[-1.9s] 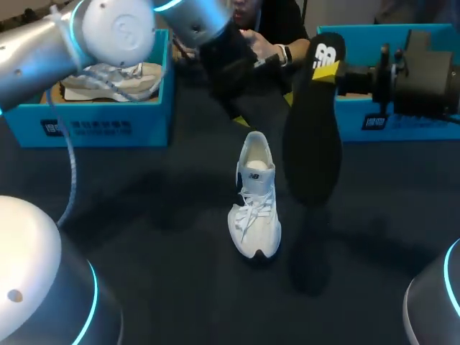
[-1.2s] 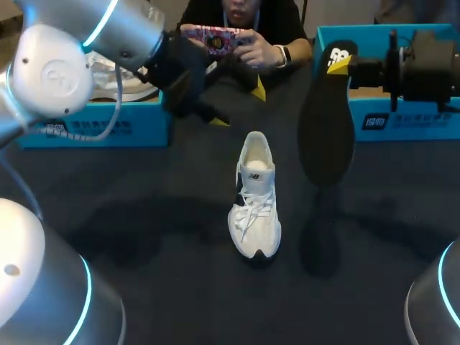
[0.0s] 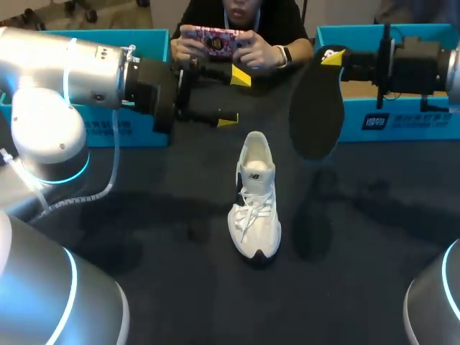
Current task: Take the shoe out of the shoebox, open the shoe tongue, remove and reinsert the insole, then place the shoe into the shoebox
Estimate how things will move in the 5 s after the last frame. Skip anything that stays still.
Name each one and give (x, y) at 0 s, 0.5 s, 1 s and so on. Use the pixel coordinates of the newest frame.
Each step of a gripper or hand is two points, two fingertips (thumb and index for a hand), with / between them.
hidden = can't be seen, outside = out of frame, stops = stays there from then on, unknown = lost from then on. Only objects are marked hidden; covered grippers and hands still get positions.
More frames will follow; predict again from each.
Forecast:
black and blue insole: (318, 105) (294, 104) (272, 106) (265, 105) (263, 101) (252, 101) (246, 101) (246, 100) (247, 98) (248, 95) (246, 90)
hand on the right: (234, 40)/(235, 37) (234, 40)/(235, 39) (234, 40)/(235, 39) (234, 40)/(235, 40) (235, 40)/(235, 40) (241, 31)/(235, 40) (241, 29)/(234, 39) (236, 35)/(233, 38) stops
robot's left gripper: (250, 84)/(238, 117) (251, 82)/(245, 116) (259, 86)/(257, 108) (268, 95)/(267, 99) (265, 95)/(265, 97) (252, 95)/(252, 97) (247, 94)/(247, 97) (248, 96)/(247, 98) (248, 95)/(248, 98) (249, 94)/(249, 97) (247, 89)/(247, 92)
robot's right gripper: (323, 64)/(322, 65) (293, 63)/(293, 64) (269, 67)/(269, 68) (262, 70)/(262, 71) (268, 58)/(269, 75) (285, 57)/(285, 90) (311, 64)/(309, 97) (321, 66)/(318, 100) stops

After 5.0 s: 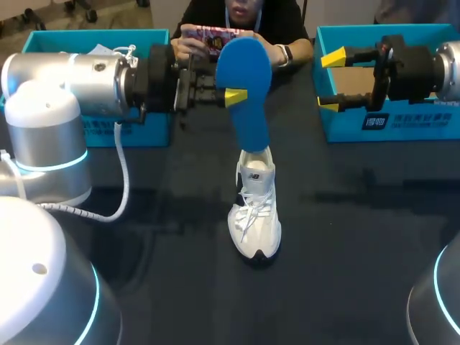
black and blue insole: (246, 90) (244, 89) (244, 97) (244, 106) (245, 118) (250, 126) stops
hand on the left: (199, 35)/(197, 27) (199, 35)/(197, 27) (199, 35)/(197, 28) (199, 35)/(197, 28) (199, 35)/(196, 29) (198, 36)/(194, 28) (200, 35)/(195, 27) (201, 36)/(196, 28) (199, 37)/(194, 29) (194, 39)/(187, 32) (202, 40)/(198, 34)
hand on the right: (235, 38)/(236, 35) (235, 38)/(236, 36) (235, 38)/(236, 36) (235, 38)/(236, 36) (235, 38)/(235, 37) (235, 39)/(236, 37) (237, 38)/(238, 36) (240, 36)/(239, 37) (244, 31)/(238, 38) (233, 39)/(234, 38) (242, 39)/(241, 37)
robot's left gripper: (247, 90)/(247, 92) (244, 86)/(244, 87) (243, 82)/(243, 82) (244, 87)/(243, 85) (247, 101)/(246, 99) (251, 110)/(251, 108) (252, 106)/(252, 104) stops
robot's right gripper: (321, 66)/(318, 100) (321, 66)/(318, 100) (321, 66)/(318, 100) (321, 66)/(318, 100) (321, 66)/(318, 100) (321, 66)/(318, 100) (296, 69)/(308, 99) (273, 67)/(299, 95) (260, 66)/(298, 89) (246, 70)/(293, 86) (244, 78)/(294, 85)

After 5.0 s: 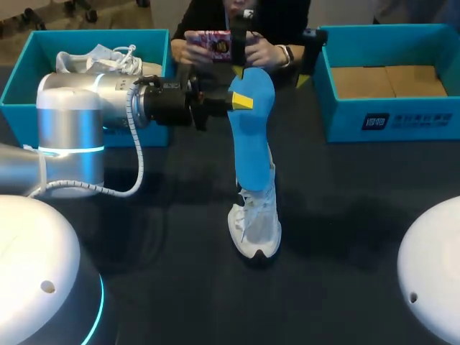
black and blue insole: (252, 126) (252, 126) (252, 126) (252, 126) (252, 126) (252, 126) (252, 126) (252, 126) (252, 126) (252, 122) (252, 107)
robot's left gripper: (252, 106)/(252, 104) (252, 106)/(252, 104) (252, 106)/(252, 104) (252, 106)/(252, 104) (252, 106)/(252, 104) (252, 106)/(252, 104) (252, 106)/(252, 104) (252, 106)/(252, 104) (252, 106)/(252, 104) (252, 107)/(252, 106) (255, 92)/(255, 91)
robot's right gripper: (244, 78)/(294, 85) (233, 83)/(283, 87) (235, 84)/(285, 89) (242, 81)/(290, 89) (262, 81)/(307, 93) (275, 90)/(314, 105) (285, 93)/(314, 114) (297, 95)/(315, 121) (303, 96)/(310, 123) stops

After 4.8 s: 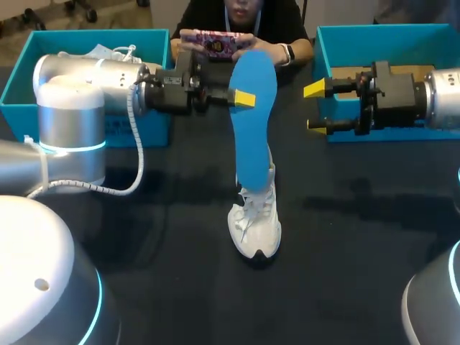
black and blue insole: (253, 116) (251, 92) (248, 70) (246, 70) (245, 74) (242, 83) (244, 91) (251, 97) (260, 101) (270, 103) (275, 104)
phone with pink patterned case: (217, 45) (222, 46) (226, 46) (229, 74) (230, 92) (231, 90) (230, 78) (229, 67) (233, 69) (240, 79) (244, 83)
hand on the left: (199, 39)/(196, 33) (202, 37)/(209, 45) (203, 34)/(218, 55) (236, 22)/(249, 28) (264, 12)/(277, 4) (230, 53)/(240, 48) (210, 65)/(211, 72) (210, 52)/(203, 66) (217, 50)/(211, 64) (222, 57)/(224, 73) (224, 61)/(230, 77)
hand on the right: (236, 40)/(236, 39) (244, 42)/(242, 44) (250, 45)/(247, 50) (253, 60)/(254, 72) (255, 70)/(258, 86) (246, 64)/(260, 82) (250, 58)/(259, 74) (257, 56)/(259, 71) (263, 60)/(268, 79) (271, 68)/(280, 90) (276, 72)/(287, 95)
robot's left gripper: (254, 102)/(254, 101) (255, 84)/(254, 85) (249, 75)/(248, 76) (247, 72)/(247, 74) (247, 76)/(247, 79) (244, 86)/(244, 88) (246, 91)/(245, 93) (253, 99)/(253, 101) (265, 102)/(264, 103) (274, 103)/(274, 104) (277, 103)/(277, 105)
robot's right gripper: (304, 96)/(307, 124) (304, 95)/(308, 124) (304, 95)/(307, 123) (304, 95)/(307, 124) (304, 95)/(307, 123) (304, 95)/(307, 123) (304, 95)/(307, 123) (298, 99)/(300, 127) (282, 100)/(285, 128) (276, 114)/(277, 123) (274, 116)/(274, 118)

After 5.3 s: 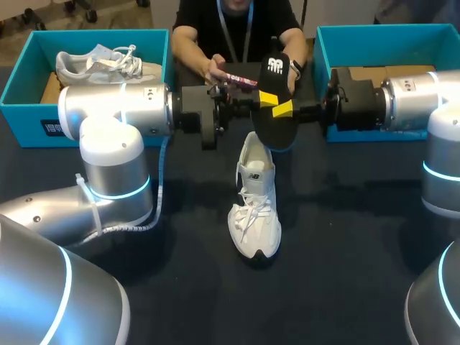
black and blue insole: (275, 104) (281, 99) (282, 86) (276, 79) (271, 72) (268, 79) (266, 90) (265, 94) (264, 96) (264, 99) (259, 97)
phone with pink patterned case: (244, 82) (243, 73) (229, 71) (234, 75) (240, 78) (240, 76) (238, 73) (237, 78) (235, 86) stops
hand on the left: (222, 60)/(228, 76) (218, 56)/(218, 68) (211, 55)/(210, 63) (214, 54)/(216, 67) (217, 53)/(222, 72) (216, 51)/(222, 70) (215, 48)/(220, 66) (212, 52)/(217, 72) (208, 58)/(214, 80) (209, 56)/(215, 79) (208, 54)/(216, 77)
hand on the right: (275, 71)/(286, 93) (271, 59)/(275, 75) (256, 60)/(261, 74) (263, 63)/(267, 80) (270, 67)/(274, 86) (269, 68)/(273, 89) (267, 69)/(271, 90) (266, 71)/(269, 93) (266, 73)/(268, 96) (265, 74)/(268, 97) (263, 75)/(267, 98)
robot's left gripper: (277, 102)/(276, 106) (255, 84)/(251, 115) (232, 90)/(226, 130) (227, 113)/(224, 151) (230, 111)/(227, 149) (218, 116)/(214, 151) (220, 128)/(215, 161) (225, 136)/(221, 167) (232, 139)/(229, 171) (236, 143)/(233, 173) (237, 144)/(233, 174)
robot's right gripper: (273, 115)/(273, 116) (280, 113)/(280, 114) (281, 108)/(281, 108) (273, 105)/(273, 105) (271, 102)/(271, 101) (269, 108)/(269, 108) (266, 121)/(266, 120) (266, 119)/(266, 119) (265, 124)/(265, 124) (264, 129)/(264, 129) (260, 123)/(260, 122)

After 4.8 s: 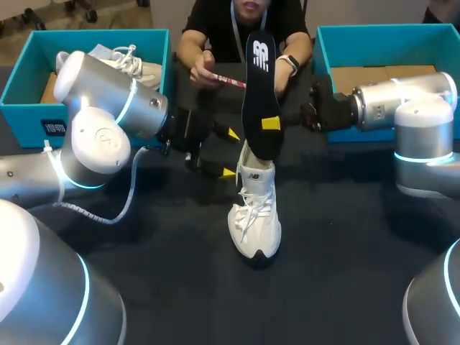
black and blue insole: (262, 98) (255, 95) (252, 105) (252, 112) (253, 121) (254, 129) stops
robot's right gripper: (262, 125)/(262, 125) (256, 123)/(256, 122) (253, 132)/(253, 131) (251, 139)/(251, 138) (253, 146)/(253, 145) (253, 154)/(253, 154) (252, 159)/(252, 158) (252, 159)/(252, 159) (252, 157)/(252, 155) (251, 156)/(251, 153) (249, 149)/(250, 147)

